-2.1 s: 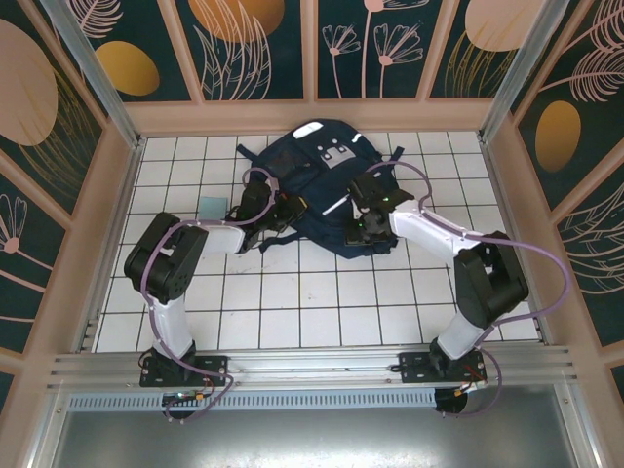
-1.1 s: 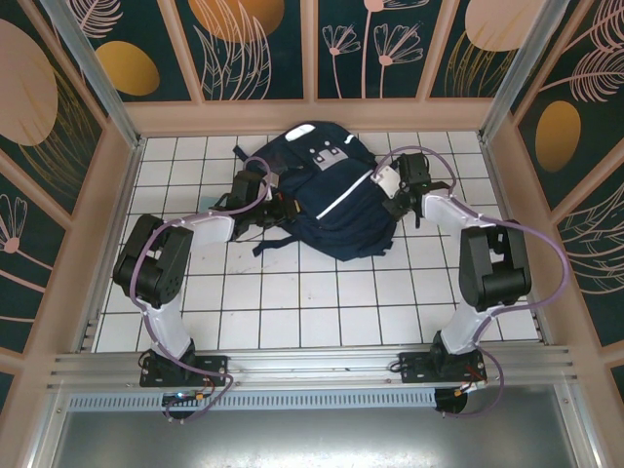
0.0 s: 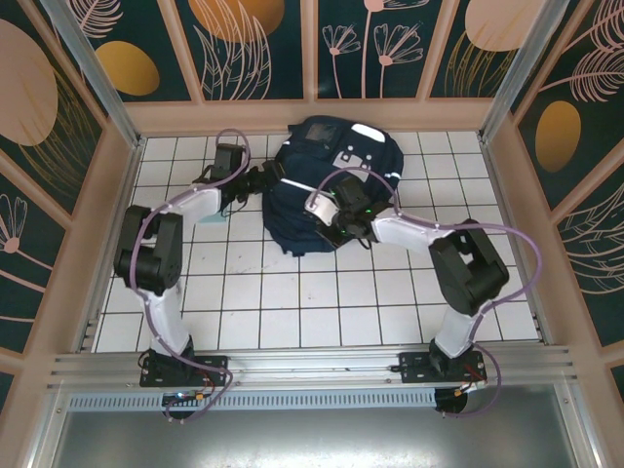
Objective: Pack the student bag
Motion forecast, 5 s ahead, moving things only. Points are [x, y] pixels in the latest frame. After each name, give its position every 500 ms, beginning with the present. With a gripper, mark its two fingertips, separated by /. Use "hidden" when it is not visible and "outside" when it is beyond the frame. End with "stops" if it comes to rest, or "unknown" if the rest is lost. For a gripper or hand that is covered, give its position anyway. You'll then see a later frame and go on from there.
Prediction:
navy blue backpack: [329, 181] [321, 179] [320, 179] [319, 179] [319, 183] stops
left gripper: [282, 170]/[284, 175] [279, 189]/[259, 223] [271, 198]/[251, 234] [272, 220]/[269, 225] [273, 223]/[270, 227] [273, 225]/[270, 229] [270, 224]/[267, 228] stops
right gripper: [326, 239]/[334, 246] [293, 223]/[304, 233] [288, 219]/[296, 231] [291, 229]/[297, 239] [315, 233]/[322, 243] [338, 233]/[344, 241] [350, 220]/[356, 223] [352, 219]/[358, 223] [355, 214]/[361, 219] [345, 215]/[350, 224] [325, 216]/[332, 228]

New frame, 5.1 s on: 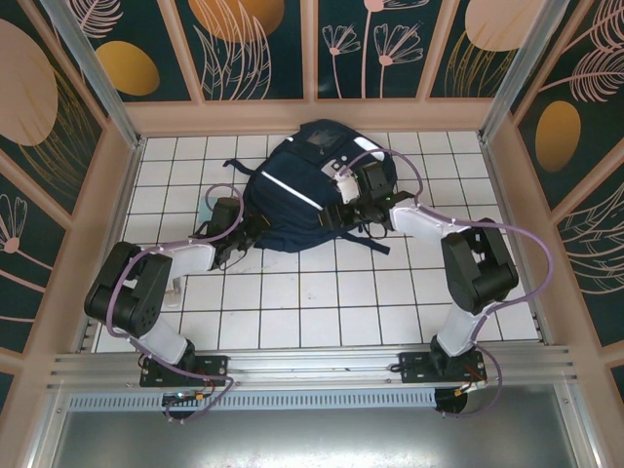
left gripper: [268, 222]/[265, 226] [269, 222]/[266, 226] [271, 222]/[268, 226] [274, 221]/[271, 226] [281, 224]/[276, 232] [287, 227]/[282, 238] [293, 230]/[287, 243] [298, 232]/[291, 242] [302, 235]/[296, 242] [306, 236]/[300, 242] [309, 234]/[304, 241]
right gripper: [321, 216]/[329, 229] [315, 221]/[324, 232] [304, 227]/[315, 238] [293, 231]/[306, 242] [306, 219]/[316, 228] [319, 207]/[325, 215] [329, 198]/[332, 204] [325, 198]/[328, 203] [322, 197]/[325, 202] [321, 197]/[324, 202] [331, 195]/[334, 200]

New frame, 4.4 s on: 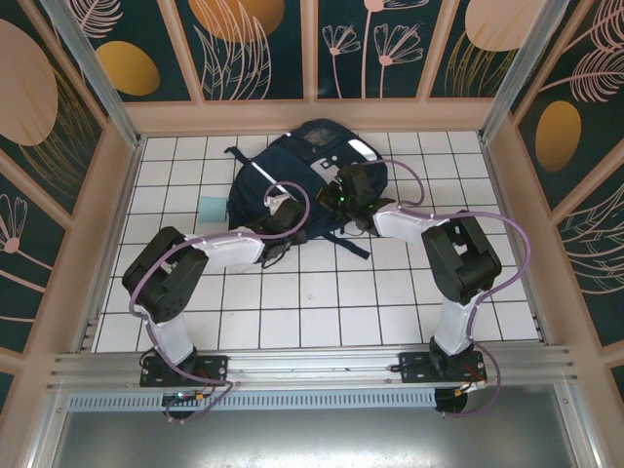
navy blue backpack: [308, 181] [313, 186] [319, 191] [324, 196] [331, 200] [333, 202] [337, 201] [339, 200] [334, 200] [336, 199] [331, 197]
left gripper: [305, 237]/[299, 242] [309, 234]/[303, 241] [312, 232]/[308, 240] [319, 232]/[314, 240] [339, 240]/[331, 248] [343, 243]/[334, 252] [321, 240]/[314, 247] [313, 241]/[308, 246] [348, 248]/[342, 255] [366, 241]/[356, 250] [363, 245]/[353, 254]
right gripper: [319, 197]/[322, 202] [329, 196]/[332, 200] [340, 194]/[343, 199] [349, 197]/[352, 200] [355, 216]/[359, 213] [355, 227]/[359, 222] [360, 223]/[364, 217] [372, 209]/[375, 204] [382, 194]/[386, 187] [386, 195]/[393, 184] [376, 226]/[380, 219]

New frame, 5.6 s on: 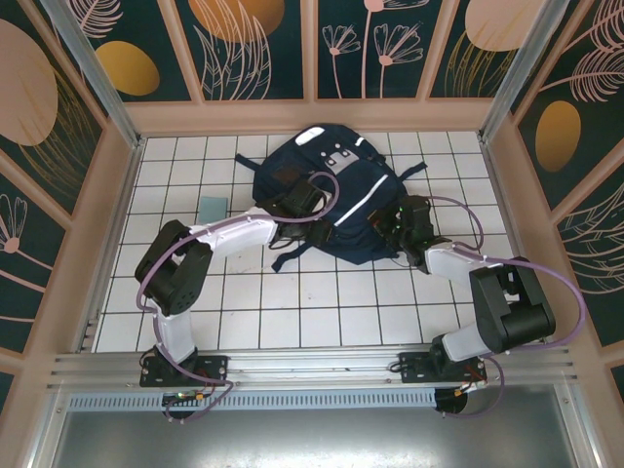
light blue sticky note pad: [213, 209] [213, 209] [213, 209] [214, 207] [215, 206] [222, 205] [257, 207] [270, 208] [277, 209] [288, 206] [360, 197]
left gripper: [331, 235]/[325, 242] [293, 203]/[284, 210] [243, 195]/[230, 200] [238, 198]/[226, 203] [234, 202]/[222, 205] [236, 203]/[224, 208] [263, 195]/[253, 209] [275, 191]/[264, 212] [284, 188]/[271, 216] [292, 177]/[281, 201] [331, 185]/[321, 199]
right gripper: [371, 221]/[374, 215] [352, 209]/[363, 197] [356, 212]/[367, 198] [354, 212]/[365, 198] [352, 212]/[362, 199] [339, 214]/[349, 200] [287, 222]/[290, 208] [277, 222]/[279, 210] [279, 220]/[281, 211] [292, 218]/[295, 209] [359, 212]/[364, 204]

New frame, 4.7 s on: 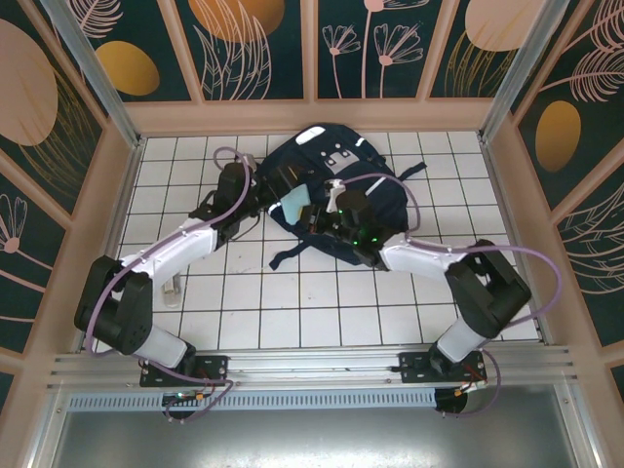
light blue sticky note pad: [295, 204] [403, 193] [437, 204] [433, 208] [425, 215] [416, 214] [387, 204] [366, 199] [351, 199] [352, 201] [347, 198]
left gripper: [295, 171]/[287, 189] [355, 195]/[344, 205] [385, 235]/[374, 244] [387, 228]/[377, 237] [367, 218]/[359, 225] [357, 214]/[352, 218] [350, 202]/[345, 206] [346, 196]/[341, 200] [342, 192]/[337, 196] [339, 195]/[334, 199] [335, 201]/[330, 205]
right gripper: [301, 216]/[304, 208] [398, 210]/[404, 201] [429, 216]/[435, 209] [426, 219]/[433, 213] [420, 226]/[427, 219] [413, 224]/[420, 216] [389, 214]/[394, 206] [370, 208]/[374, 201] [355, 207]/[360, 200] [355, 206]/[360, 198] [347, 201]/[354, 188]

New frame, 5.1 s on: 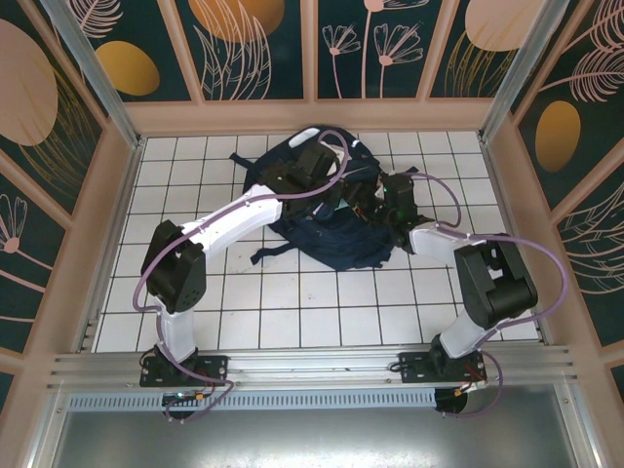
small translucent white stapler: hidden hidden [172, 282] [172, 282] [172, 282] [178, 282] [189, 282] [192, 282] [210, 284] [215, 282] [217, 279]
left gripper: [334, 202]/[330, 206] [335, 201]/[329, 205] [325, 197]/[310, 205] [244, 212]/[230, 223] [196, 242]/[182, 255] [201, 247]/[181, 271] [212, 242]/[185, 280] [209, 252]/[184, 286] [226, 257]/[194, 295] [229, 261]/[201, 290] [229, 264]/[206, 281]
right gripper: [345, 200]/[353, 186] [371, 198]/[381, 185] [389, 191]/[405, 175] [376, 193]/[389, 178] [367, 199]/[376, 183] [364, 200]/[372, 185] [360, 201]/[369, 185] [357, 201]/[367, 186] [355, 201]/[365, 186] [353, 201]/[362, 187] [350, 202]/[360, 187]

